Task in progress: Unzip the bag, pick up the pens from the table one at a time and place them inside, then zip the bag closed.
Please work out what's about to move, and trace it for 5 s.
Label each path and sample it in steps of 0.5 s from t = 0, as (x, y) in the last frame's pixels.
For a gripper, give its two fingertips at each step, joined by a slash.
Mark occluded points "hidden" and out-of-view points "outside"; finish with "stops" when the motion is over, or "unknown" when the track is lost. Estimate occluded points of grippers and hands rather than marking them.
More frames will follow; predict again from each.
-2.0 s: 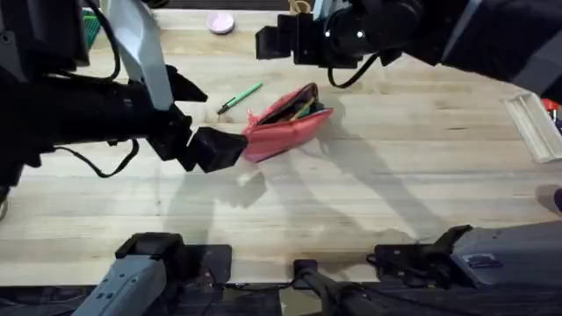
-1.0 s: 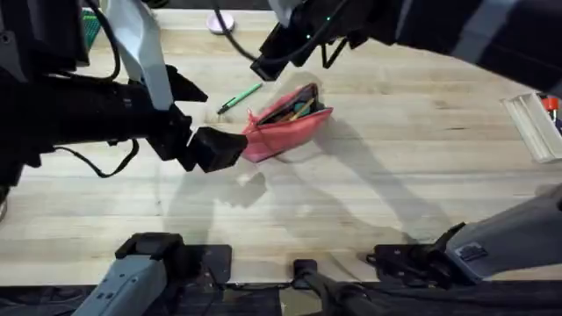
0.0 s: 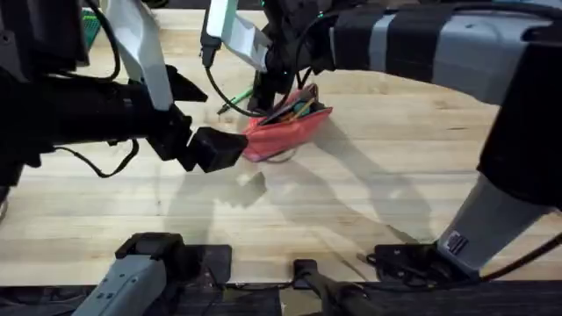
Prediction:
green pen with black tip: (240, 98) (240, 98) (240, 98) (239, 99) (239, 100) (239, 100) (238, 96) (241, 92) (248, 88) (256, 80) (265, 68)
robot's right gripper: (250, 96)/(257, 58) (249, 107)/(251, 70) (247, 109)/(250, 73) (243, 112)/(251, 79) (238, 114)/(248, 84) (240, 107)/(245, 92) (246, 98)/(247, 95) (246, 95)/(246, 95) (253, 88)/(253, 88) (262, 82)/(262, 82) (265, 62)/(265, 62)

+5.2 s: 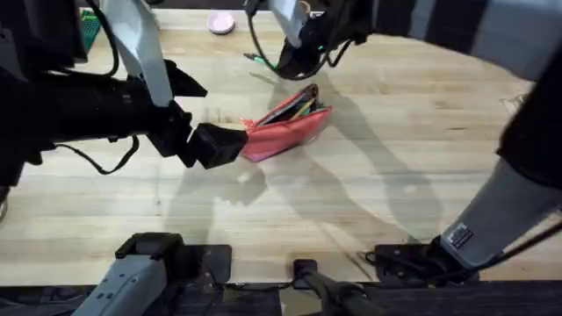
green pen with black tip: (269, 63) (284, 47) (296, 51) (310, 81) (310, 99) (306, 106) (297, 111) (290, 115) (287, 118) (284, 120) hidden
robot's right gripper: (275, 66)/(275, 66) (296, 50)/(296, 50) (314, 48)/(314, 48) (329, 79)/(329, 79) (328, 95)/(328, 94) (322, 102)/(322, 102) (313, 103)/(313, 103) (294, 113)/(294, 113) (292, 117)/(289, 114) (302, 131)/(277, 99) (303, 130)/(279, 97)

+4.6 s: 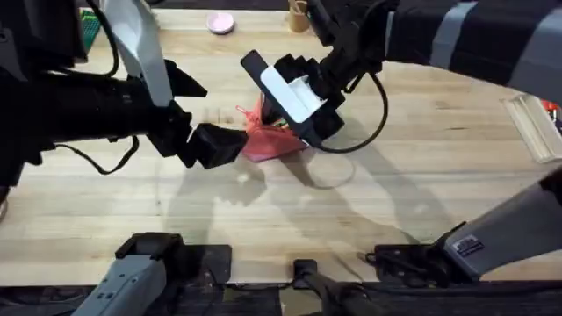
robot's left gripper: (208, 93)/(243, 129) (208, 93)/(243, 129) (208, 93)/(243, 129) (203, 91)/(238, 128) (187, 93)/(216, 139) (201, 97)/(216, 140) (206, 104)/(217, 143) stops
robot's right gripper: (302, 131)/(277, 99) (304, 129)/(281, 95) (317, 118)/(298, 75) (316, 110)/(311, 61) (318, 108)/(315, 59) (319, 106)/(317, 57) (316, 105)/(320, 58) (295, 96)/(324, 68) (279, 70)/(317, 44) (246, 94)/(282, 65) (246, 93)/(282, 64)

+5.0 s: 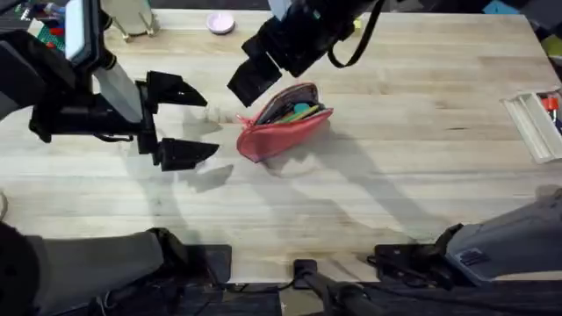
robot's right gripper: (246, 93)/(282, 64) (240, 95)/(275, 69) (236, 100)/(269, 76) (230, 111)/(261, 87) (227, 123)/(256, 101) (229, 129)/(253, 110) (234, 130)/(248, 118) (240, 124)/(241, 124) (240, 123)/(240, 123) (246, 106)/(246, 105) (246, 105)/(246, 105)

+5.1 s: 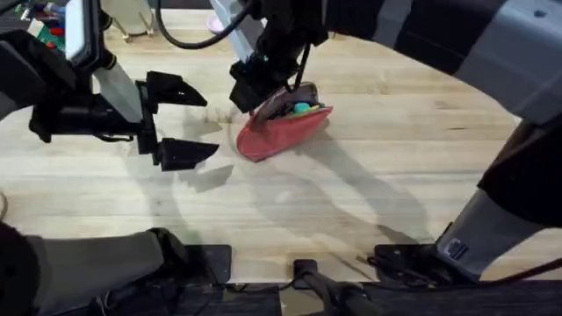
robot's left gripper: (207, 104)/(217, 143) (208, 100)/(219, 139) (229, 115)/(235, 149) (249, 114)/(253, 146) (255, 125)/(256, 133) (255, 129)/(255, 129) stops
robot's right gripper: (246, 105)/(246, 105) (246, 106)/(246, 105) (246, 106)/(246, 105) (246, 105)/(246, 105) (246, 105)/(246, 105) (249, 103)/(249, 103) (272, 93)/(272, 93) (307, 78)/(307, 78) (336, 75)/(336, 75) (347, 84)/(347, 84) (352, 59)/(359, 56)

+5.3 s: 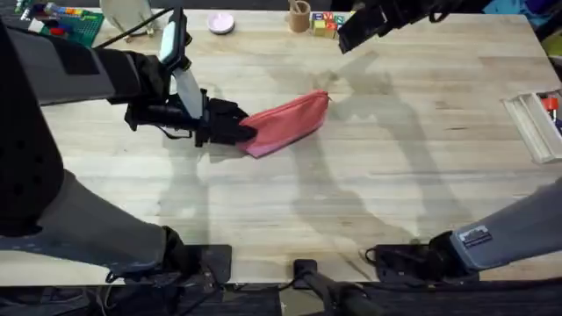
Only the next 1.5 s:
robot's left gripper: (256, 128)/(256, 128) (253, 114)/(258, 145) (252, 116)/(257, 147) (213, 75)/(236, 107)
robot's right gripper: (344, 46)/(377, 30) (347, 46)/(381, 30) (347, 46)/(381, 30) (354, 46)/(389, 29)

